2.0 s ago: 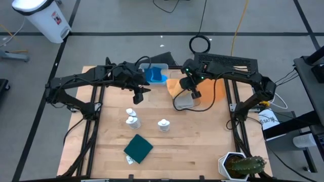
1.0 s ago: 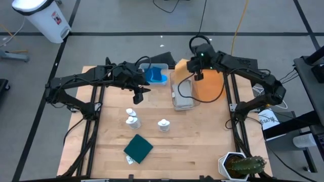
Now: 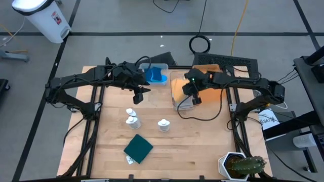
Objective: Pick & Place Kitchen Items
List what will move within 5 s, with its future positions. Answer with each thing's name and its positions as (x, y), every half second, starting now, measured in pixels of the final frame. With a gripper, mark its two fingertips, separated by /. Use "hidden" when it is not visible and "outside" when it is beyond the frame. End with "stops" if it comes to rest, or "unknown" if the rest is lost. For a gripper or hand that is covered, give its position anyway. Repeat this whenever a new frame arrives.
robot's right gripper: (183, 92)/(183, 92) (185, 102)/(185, 99) (185, 101)/(184, 93) (183, 90)/(184, 83) (183, 89)/(183, 83) (183, 87)/(184, 86) (183, 84)/(183, 84) (180, 82)/(180, 82) (179, 82)/(179, 80) (183, 95)/(183, 88) (185, 101)/(185, 94)

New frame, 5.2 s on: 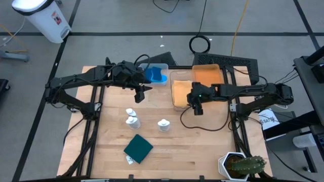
light orange cloth: (183, 94) (183, 94) (183, 94) (181, 84) (182, 88) (185, 82) (184, 79) (183, 75) (182, 75) (183, 82) (183, 88)
robot's right gripper: (187, 103)/(187, 97) (185, 106)/(184, 100) (184, 98)/(184, 98) (185, 79)/(186, 79) (188, 78)/(188, 78) (189, 72)/(189, 72) (193, 88)/(193, 88) (190, 78)/(190, 78) (186, 70)/(186, 70) (186, 82)/(186, 82) (186, 92)/(186, 92)

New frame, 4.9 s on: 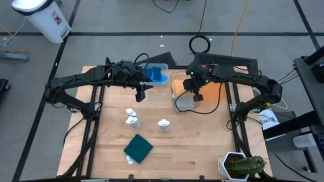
light orange cloth: (183, 87) (183, 91) (183, 93) stops
dark green cloth with tag: (138, 149) (138, 149) (138, 149) (138, 149) (138, 149) (138, 149) (138, 149) (138, 149) (138, 149) (140, 151) (143, 155)
robot's left gripper: (152, 80)/(153, 86) (152, 80)/(153, 86) (152, 80)/(153, 86) (152, 80)/(153, 86) (152, 81)/(153, 86) (152, 80)/(153, 85) (146, 99)/(148, 104) (134, 138)/(134, 143) (137, 151)/(136, 156) (142, 154)/(142, 159) (146, 149)/(144, 154)
robot's right gripper: (185, 90)/(185, 90) (186, 99)/(186, 99) (184, 102)/(183, 99) (184, 97)/(184, 92) (183, 93)/(183, 93) (183, 88)/(183, 88) (188, 98)/(188, 98) (193, 104)/(193, 104) (189, 107)/(189, 107) (189, 109)/(189, 109) (189, 109)/(189, 109)

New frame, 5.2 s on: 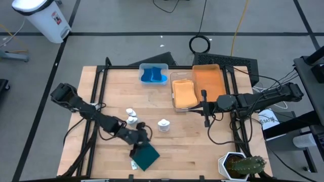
dark green cloth with tag: (145, 156) (145, 156) (148, 156) (146, 154) (145, 154) (145, 154) (145, 154) (145, 153) (146, 149) (147, 143) (150, 135)
robot's left gripper: (150, 142)/(149, 147) (146, 151)/(143, 155) (148, 148)/(145, 152) (151, 142)/(149, 147) (152, 135)/(152, 142) (150, 137)/(148, 146) (146, 143)/(144, 149) (144, 144)/(144, 144) (146, 142)/(146, 142) (147, 140)/(147, 140) (146, 130)/(146, 130)

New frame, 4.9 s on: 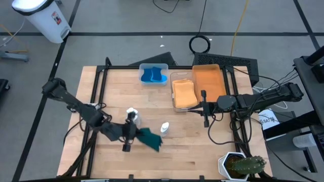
dark green cloth with tag: (149, 139) (156, 120) (162, 104) (164, 101) (164, 101) (164, 102) (170, 97) (184, 92) (186, 99) (185, 100) (185, 95)
robot's left gripper: (146, 134)/(146, 134) (150, 108)/(150, 108) (158, 98)/(158, 98) (160, 92)/(160, 93) (160, 94)/(160, 94) (160, 94)/(160, 94) (159, 96)/(159, 98) (155, 95)/(155, 97) stops
robot's right gripper: (188, 110)/(188, 110) (188, 109)/(188, 109) (184, 105)/(184, 103) (180, 96)/(180, 88) (166, 97)/(165, 89) (164, 98)/(163, 93) (169, 98)/(169, 97) (185, 84)/(185, 84) (187, 96)/(187, 96) (186, 94)/(186, 94) (182, 87)/(182, 87)

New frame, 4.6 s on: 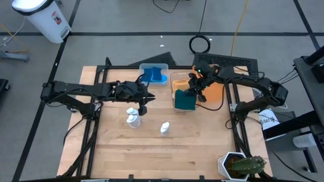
dark green cloth with tag: (185, 100) (184, 94) (183, 88) stops
robot's left gripper: (155, 96)/(155, 98) (155, 96)/(155, 98) (155, 96)/(155, 98) (155, 96)/(155, 98) (155, 96)/(155, 98) (155, 96)/(155, 98) (156, 95)/(157, 97) (147, 96)/(148, 98) (132, 113)/(132, 115) (126, 115)/(127, 117) (126, 114)/(126, 116)
robot's right gripper: (186, 94)/(186, 94) (182, 86)/(182, 86) (184, 83)/(184, 80) (180, 84)/(181, 77) (185, 83)/(185, 82) (186, 82)/(186, 82) (181, 87)/(181, 87) (181, 87)/(181, 87) (185, 91)/(185, 91) stops

